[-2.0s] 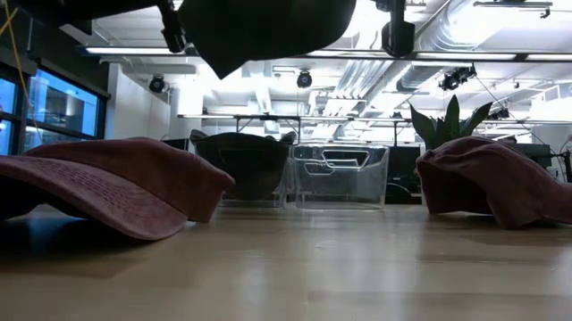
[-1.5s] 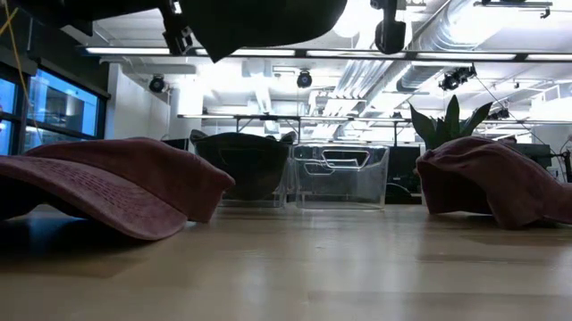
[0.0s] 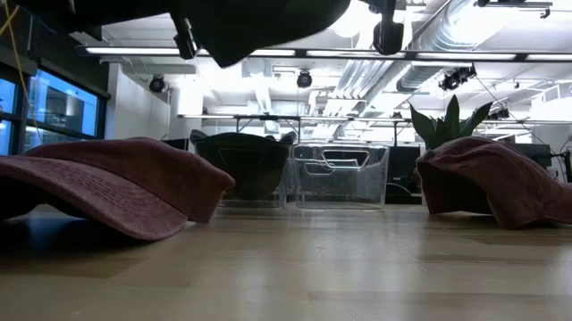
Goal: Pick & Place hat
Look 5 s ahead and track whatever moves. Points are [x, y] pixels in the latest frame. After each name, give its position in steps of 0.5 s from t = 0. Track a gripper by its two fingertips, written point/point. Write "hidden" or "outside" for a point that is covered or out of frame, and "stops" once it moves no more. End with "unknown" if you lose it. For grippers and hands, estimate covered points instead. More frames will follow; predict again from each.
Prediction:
black baseball cap: [261, 18] [247, 21] [227, 28] [225, 32] [222, 32] [225, 54] [225, 48] [225, 61] [228, 92] [246, 109] [243, 118]
robot's left gripper: outside outside outside outside outside [252, 12]/[252, 12] [250, 10]/[250, 10] [249, 31]/[249, 31] [247, 62]/[247, 62] [256, 84]/[256, 84] [258, 102]/[258, 102]
robot's right gripper: outside outside outside outside/[404, 35] [419, 20]/[421, 55] [427, 40]/[430, 71] [426, 34]/[429, 67] stops

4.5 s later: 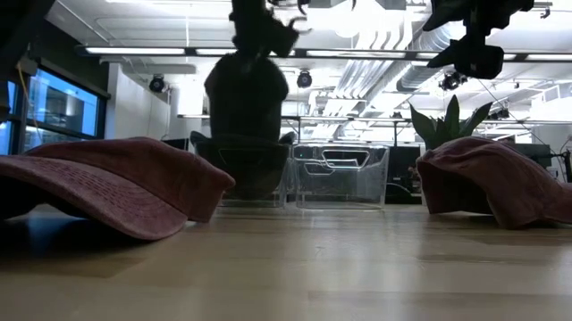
black baseball cap: [246, 109] [243, 118] [240, 127] [251, 144] stops
black baseball cap: [243, 165] [244, 172] [244, 178] stops
robot's left gripper: [256, 84]/[256, 84] [258, 102]/[258, 102] [250, 102]/[250, 102] [252, 136]/[252, 136] [251, 148]/[251, 148] [252, 148]/[251, 149] [256, 139]/[256, 144] [267, 99]/[272, 98] [252, 93]/[273, 88] [230, 120]/[253, 119] [215, 132]/[239, 131]

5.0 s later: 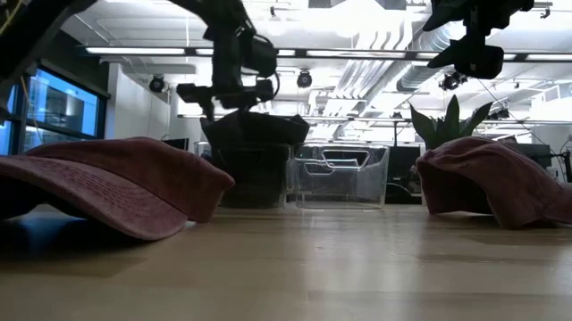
black baseball cap: [254, 147] [248, 148] [246, 148] [246, 148] [247, 148] [253, 150] [253, 150] [253, 150] [255, 151] [257, 154] [253, 160]
robot's left gripper: [215, 132]/[239, 131] [202, 152]/[234, 148] [211, 144]/[241, 137] [193, 143]/[224, 140] [192, 142]/[225, 136] [207, 140]/[239, 131] [204, 144]/[238, 136] [209, 152]/[243, 143] [216, 149]/[234, 144] [223, 144]/[224, 144] [217, 127]/[217, 127]

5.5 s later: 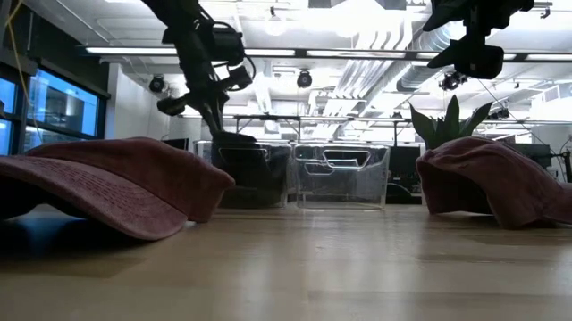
robot's left gripper: [221, 132]/[221, 132] [212, 146]/[213, 146] [209, 148]/[230, 137] [210, 131]/[235, 116] [194, 73]/[212, 52] [131, 44]/[144, 19] [87, 51]/[99, 29] [80, 69]/[86, 60] [70, 80]/[70, 80] outside [2, 91]/outside

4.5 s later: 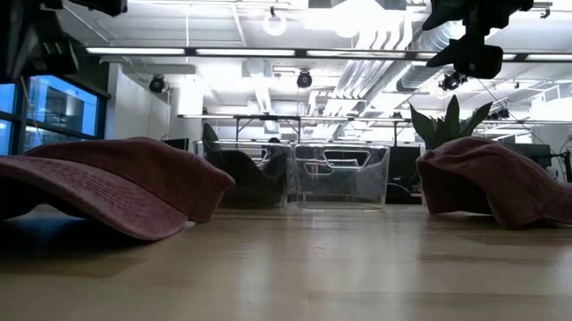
robot's left gripper: outside [2, 91]/outside [71, 71]/outside [169, 72]/[163, 8] [204, 76]/[221, 44] [181, 88]/[189, 50] [145, 111]/[140, 70] [98, 129]/[98, 121] [46, 200]/[16, 236] [65, 175]/[41, 210] [35, 168]/outside

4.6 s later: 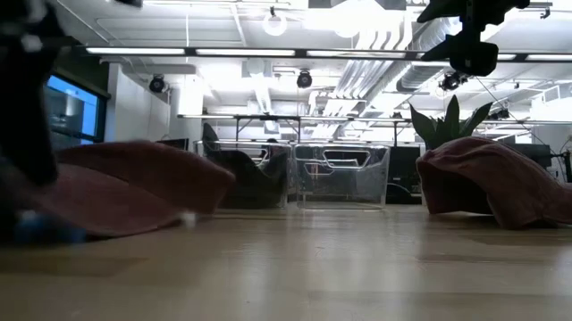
maroon baseball cap: [114, 186] [111, 187] [108, 187] [106, 186] stops
robot's left gripper: [46, 185]/[9, 227] [43, 162]/[10, 206] [32, 179]/outside [26, 190]/[5, 219] [34, 178]/[34, 178] outside outside outside outside outside [27, 156]/outside

